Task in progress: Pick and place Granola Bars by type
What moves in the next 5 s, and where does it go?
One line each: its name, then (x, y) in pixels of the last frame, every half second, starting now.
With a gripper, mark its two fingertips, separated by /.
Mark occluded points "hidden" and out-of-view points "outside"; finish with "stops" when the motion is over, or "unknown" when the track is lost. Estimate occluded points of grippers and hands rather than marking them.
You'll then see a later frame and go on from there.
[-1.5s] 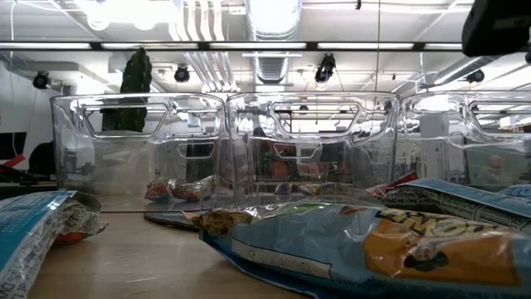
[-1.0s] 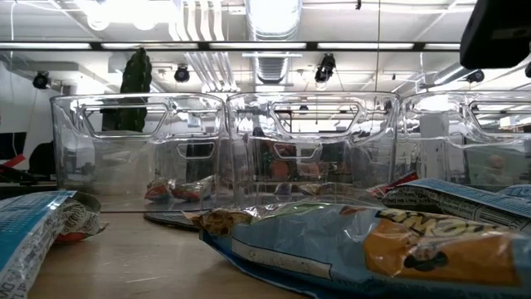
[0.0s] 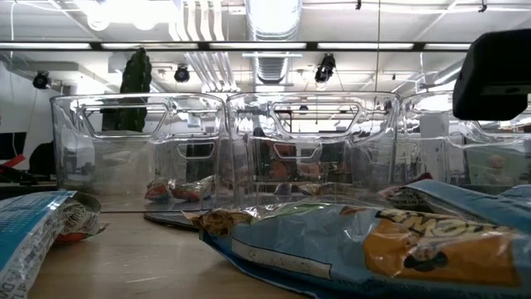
blue granola bar with red label: hidden hidden hidden hidden hidden hidden hidden hidden (149, 37) (133, 148) (130, 192)
robot's right gripper: outside outside outside outside outside outside outside (181, 55)/(181, 57) (148, 49)/(149, 52) (155, 68)/(157, 81) (156, 31)/(157, 50)

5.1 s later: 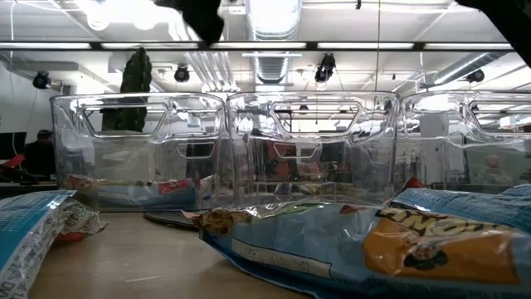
robot's right gripper: outside/(160, 19) outside outside outside outside outside outside outside outside stops

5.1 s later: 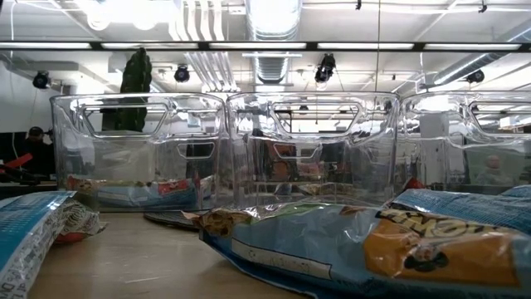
blue chocolate chip granola bar: (35, 234) (35, 234) (35, 234) (35, 234) (35, 234) (32, 236) (39, 231) (92, 172) (172, 30) (201, 30) (203, 45)
robot's left gripper: outside (181, 36)/outside (161, 52)/(95, 4) (180, 72)/(65, 44) (124, 177)/outside (96, 234)/outside (87, 226)/(17, 237) (99, 175)/(51, 178) (180, 49)/(153, 44) (203, 42)/(192, 38) (166, 65)/(157, 61)

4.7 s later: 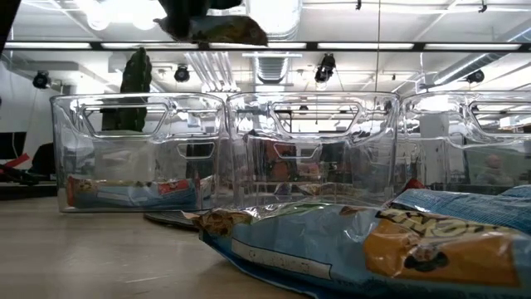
blue chocolate chip granola bar: (212, 30) (197, 54) (181, 79) (166, 103) (140, 158) (141, 185) stops
robot's left gripper: (193, 45)/(183, 40) (159, 82)/(151, 79) (157, 105)/(151, 102) (163, 108)/(158, 105) (156, 109)/(147, 104) (150, 112)/(138, 105) (208, 16)/outside outside outside outside outside

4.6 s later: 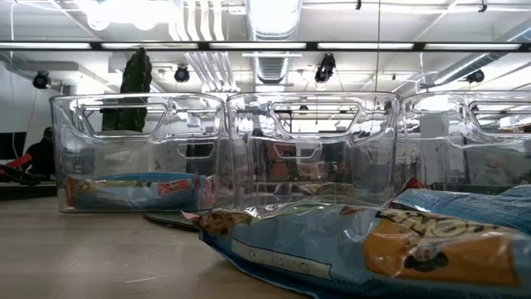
robot's right gripper: outside outside outside outside outside (485, 66)/(384, 90) (507, 67)/(409, 97) outside outside (470, 7)/(397, 20) (448, 41)/(375, 38)

